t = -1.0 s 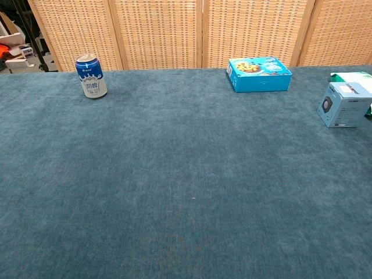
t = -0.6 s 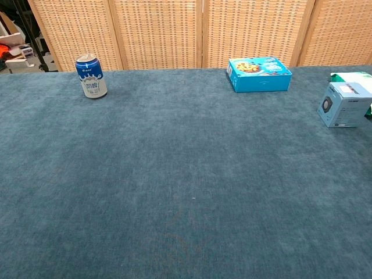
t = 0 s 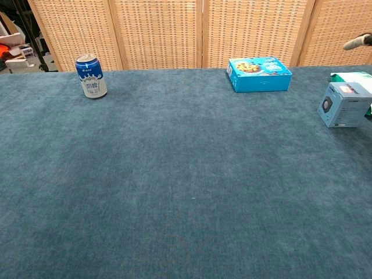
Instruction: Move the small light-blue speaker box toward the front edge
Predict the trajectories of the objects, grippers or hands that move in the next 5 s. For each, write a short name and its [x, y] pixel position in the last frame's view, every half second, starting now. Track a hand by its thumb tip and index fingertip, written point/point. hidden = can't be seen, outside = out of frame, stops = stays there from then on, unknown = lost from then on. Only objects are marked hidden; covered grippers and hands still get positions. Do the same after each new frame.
light-blue speaker box: [344, 105] [344, 105] [341, 101] [337, 109] [345, 155] [345, 188] [321, 169] [321, 169] [326, 173] [337, 183] [359, 205]
five-fingered robot hand: [371, 87]/[344, 48] [356, 109]/[333, 69] [335, 109]/[328, 82] [338, 116]/[319, 87] [357, 157]/[314, 130] [359, 187]/[304, 160] [344, 165]/[283, 116] [354, 181]/[289, 128] [348, 188]/[290, 142] [356, 188]/[302, 156] [371, 203]/[322, 183]

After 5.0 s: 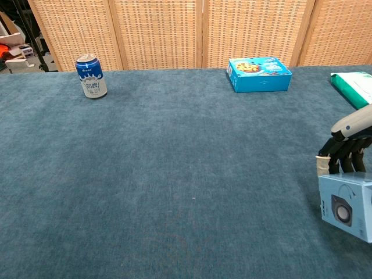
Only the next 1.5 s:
light-blue speaker box: [359, 205] [359, 208] [347, 186] [346, 186]
five-fingered robot hand: [371, 203]/[322, 183] [366, 202]/[323, 186] [336, 158]/[286, 117] [335, 136]/[285, 88]

